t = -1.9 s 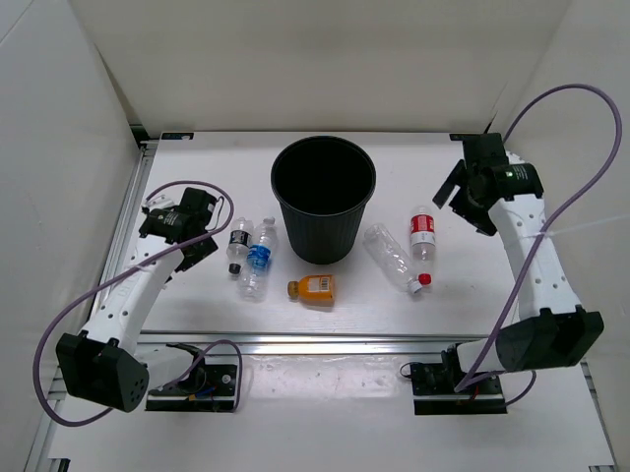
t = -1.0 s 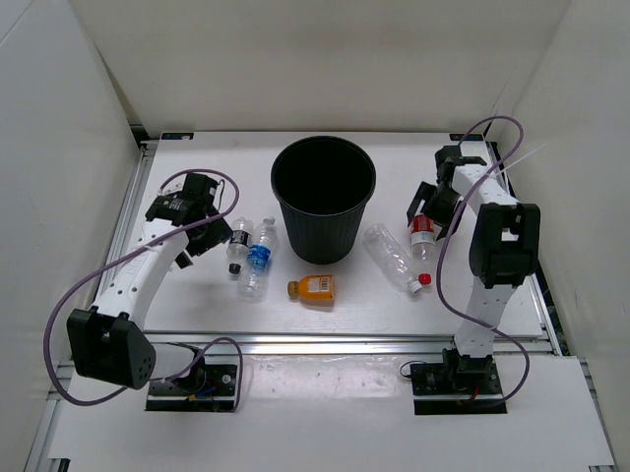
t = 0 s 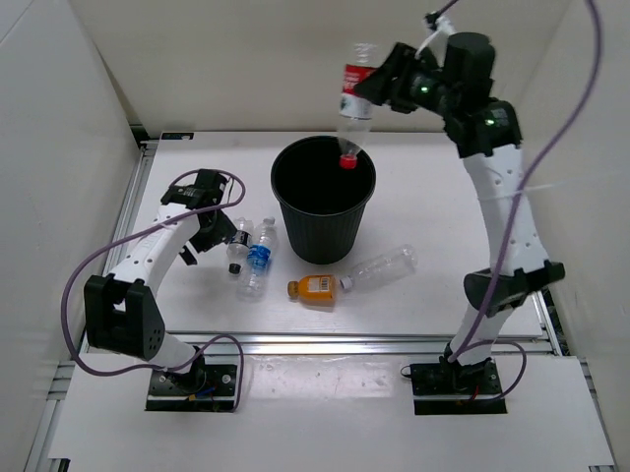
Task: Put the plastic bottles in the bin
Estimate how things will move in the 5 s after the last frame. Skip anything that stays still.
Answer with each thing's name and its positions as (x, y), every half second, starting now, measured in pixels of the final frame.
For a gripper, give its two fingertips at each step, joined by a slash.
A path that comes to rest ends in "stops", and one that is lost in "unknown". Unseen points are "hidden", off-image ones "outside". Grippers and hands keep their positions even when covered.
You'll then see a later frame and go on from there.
red-label bottle: (356, 103) (335, 201) (326, 213) (324, 214) (324, 214) (324, 214) (324, 214) (325, 214) (327, 213) stops
clear unlabelled bottle: (380, 268) (379, 266) (373, 255) (374, 255) (398, 239) (432, 192) (372, 153) (329, 174) (322, 182) stops
blue-label bottle: (257, 260) (257, 260) (257, 260) (257, 260) (257, 260) (257, 260) (257, 260) (257, 260) (258, 260) (261, 260) (258, 226)
robot's left gripper: (195, 261)/(224, 242) (196, 261)/(224, 242) (197, 266)/(224, 247) (198, 270)/(226, 251) (195, 270)/(223, 251) (197, 267)/(225, 249) (211, 260)/(240, 244) (233, 248)/(263, 237) (246, 252)/(277, 245) (252, 261)/(274, 256) (249, 233)/(270, 228)
robot's right gripper: (354, 87)/(374, 92) (429, 129)/(452, 154) (410, 220)/(420, 253) (381, 230)/(396, 257) (384, 249)/(397, 267) (451, 171)/(466, 192) (372, 98)/(395, 108) (375, 113)/(403, 124) (373, 117)/(401, 128) (373, 120)/(401, 130) (373, 124)/(400, 134)

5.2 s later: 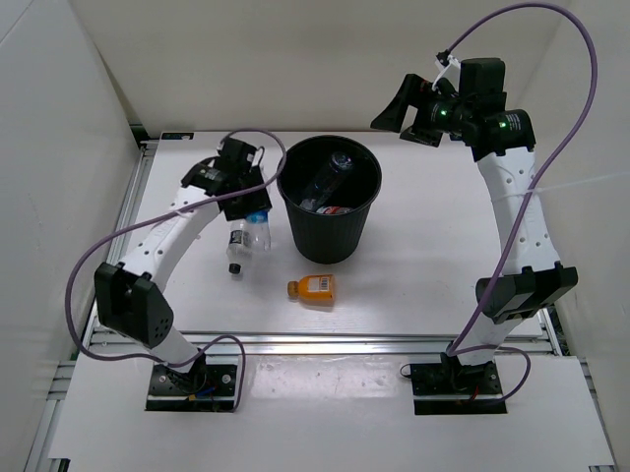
blue-label bottle: (257, 213) (239, 123) (318, 172) (318, 205) (311, 205) (311, 205) (311, 206) (311, 206) hidden hidden (311, 206)
small dark-label Pepsi bottle: (238, 245) (238, 245) (238, 245) (238, 245) (240, 245) (243, 246) (270, 208) (326, 131) hidden hidden (357, 180)
robot's left gripper: (245, 215)/(266, 209) (225, 131)/(249, 121) (305, 134)/(341, 134) (184, 207)/(215, 189) (217, 236)/(244, 221) (229, 254)/(254, 241) (229, 186)/(245, 175) (311, 119)/(339, 115) (205, 127)/(243, 112) (168, 253)/(196, 229) (168, 262)/(193, 236)
robot's right gripper: (373, 123)/(400, 134) (372, 124)/(399, 135) (375, 127)/(402, 139) (376, 128)/(403, 140) (375, 128)/(401, 141) (378, 128)/(404, 141) (379, 128)/(405, 140) (378, 132)/(405, 144) (361, 138)/(387, 141) (276, 291)/(293, 263) (301, 304)/(320, 274)

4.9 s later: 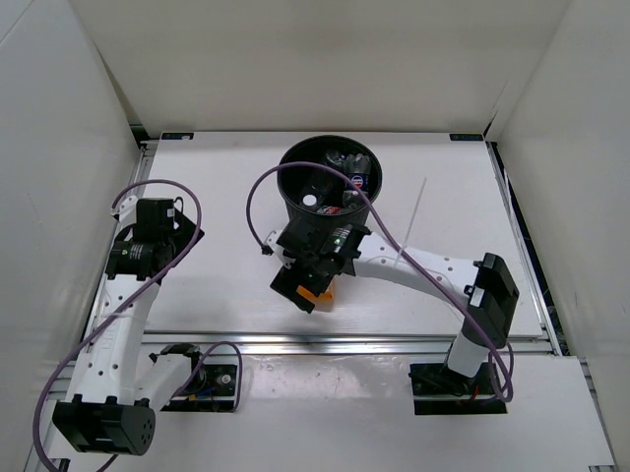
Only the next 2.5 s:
orange juice bottle: (313, 288) (313, 288) (312, 295) (305, 268) (296, 193) (332, 179)
robot's left gripper: (168, 261)/(193, 235) (169, 270)/(195, 243) (171, 279)/(197, 254) (173, 288)/(199, 263) (173, 286)/(199, 261) (176, 283)/(202, 258)
robot's right gripper: (302, 307)/(319, 276) (305, 300)/(326, 272) (304, 302)/(328, 280) (311, 310)/(323, 299) (281, 216)/(297, 205) (331, 172)/(369, 163)

